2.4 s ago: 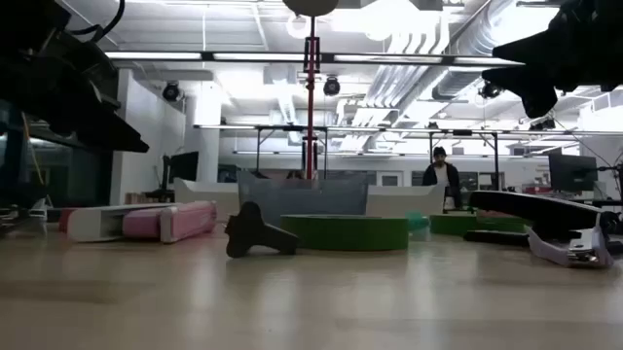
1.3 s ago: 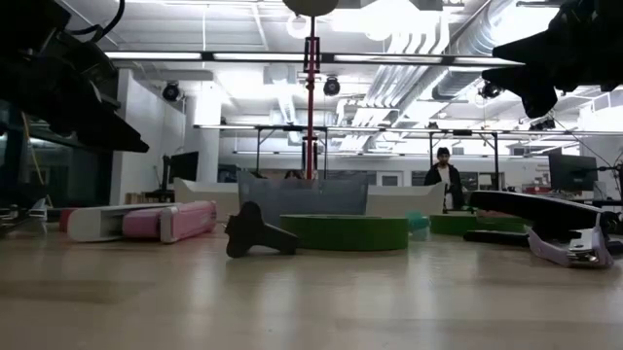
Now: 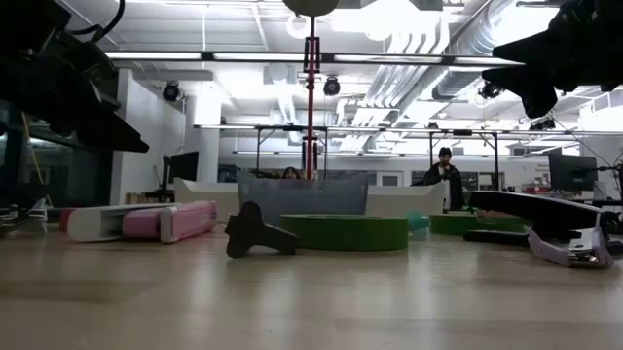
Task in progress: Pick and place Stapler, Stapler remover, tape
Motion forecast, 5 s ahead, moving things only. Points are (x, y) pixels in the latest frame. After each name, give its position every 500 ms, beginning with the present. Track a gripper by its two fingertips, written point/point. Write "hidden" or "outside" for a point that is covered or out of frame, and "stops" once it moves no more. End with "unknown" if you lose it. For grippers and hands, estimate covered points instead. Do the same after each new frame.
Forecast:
robot's right gripper: (492, 54)/(482, 74) (492, 54)/(482, 74) (492, 54)/(482, 74) (490, 51)/(482, 73) (479, 75)/(484, 95) (469, 99)/(485, 112) (471, 129)/(490, 133) (490, 186)/(511, 183) (497, 216)/(516, 210) (499, 215)/(518, 215) (504, 231)/(522, 232)

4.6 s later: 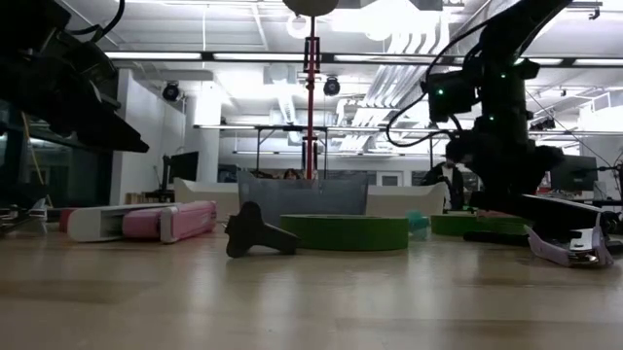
green tape roll: (476, 225) (478, 225) (480, 220) (475, 213) (439, 197) (403, 182) (390, 179) (393, 185) stops
robot's right gripper: (504, 217)/(522, 217) (506, 234)/(524, 235) (506, 231)/(514, 232) (488, 214)/(494, 215) (420, 141)/(426, 144) (403, 168)/(409, 169) (403, 188)/(409, 189) stops

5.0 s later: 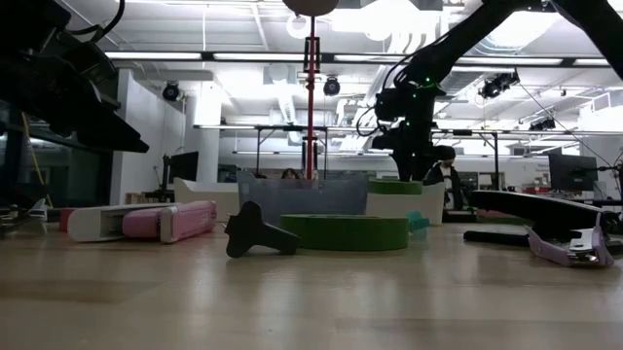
robot's right gripper: (405, 189)/(413, 190) (403, 186)/(418, 188) (406, 173)/(419, 174) (415, 171)/(425, 169) (414, 164)/(422, 159) (452, 161)/(461, 158) (495, 177)/(505, 175) (504, 176)/(529, 179) (507, 218)/(533, 212) (513, 243)/(538, 231) (519, 256)/(546, 248)

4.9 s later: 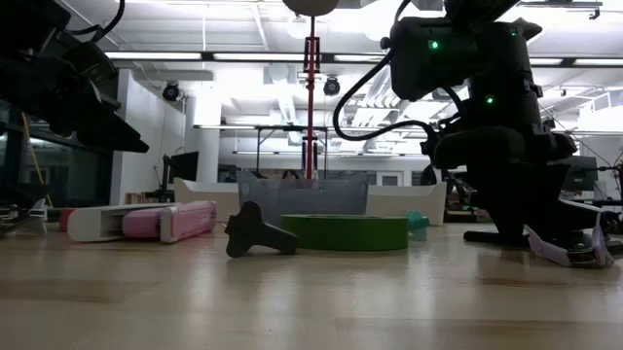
black stapler: (540, 220) (541, 220) (535, 213) (490, 175) (421, 140) (361, 135) (324, 156) (317, 180) hidden hidden hidden
robot's right gripper: (517, 247)/(542, 236) (529, 261)/(549, 256) (529, 250)/(538, 248) (487, 196)/(490, 198) (406, 149)/(406, 153) (356, 147)/(354, 148) (310, 164)/(308, 163) (316, 194)/(315, 192) (319, 207)/(317, 205) (321, 208)/(318, 204) (322, 183)/(321, 180)

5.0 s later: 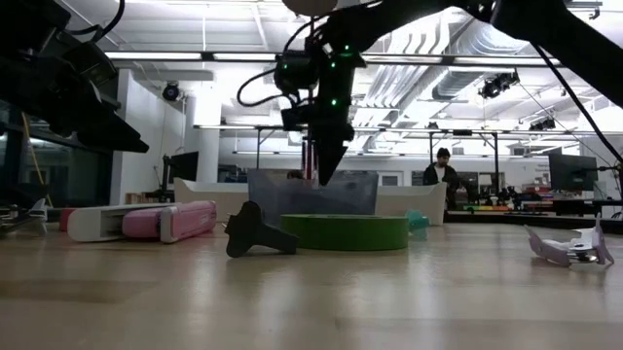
teal staple remover: (410, 223) (410, 223) (410, 223) (410, 223) (410, 223) (410, 223) (410, 223) (408, 221) (406, 212) (399, 203) (379, 197)
robot's right gripper: (322, 183)/(321, 180) (361, 159)/(358, 160) (418, 178)/(409, 177) (428, 210)/(415, 207) (422, 213)/(409, 210) (419, 230)/(405, 223) (421, 230)/(411, 225) (418, 228)/(414, 226) (418, 215)/(415, 213) (409, 206)/(406, 201) (388, 202)/(386, 198)

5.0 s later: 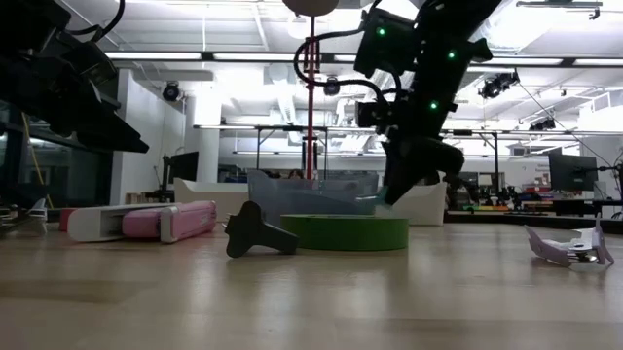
teal staple remover: (379, 197) (344, 168) (309, 139) (272, 109) (253, 93) (252, 93) stops
robot's left gripper: (147, 150)/(139, 140) (154, 140)/(148, 128) (158, 134)/(157, 123) (170, 113)/(169, 103) (190, 106)/(191, 96) (208, 98)/(209, 87) (228, 86)/(227, 72) (255, 77)/(257, 65) (254, 83)/(256, 75) (254, 84)/(255, 81) (252, 88)/(254, 86)
robot's right gripper: (388, 202)/(386, 198) (360, 182)/(359, 179) (315, 143)/(315, 141) (277, 111)/(278, 111) (255, 96)/(257, 97) (257, 100)/(259, 101) (257, 99)/(258, 100) (256, 96)/(257, 97) (255, 94)/(257, 95) (255, 95)/(257, 96) (258, 106)/(263, 108)

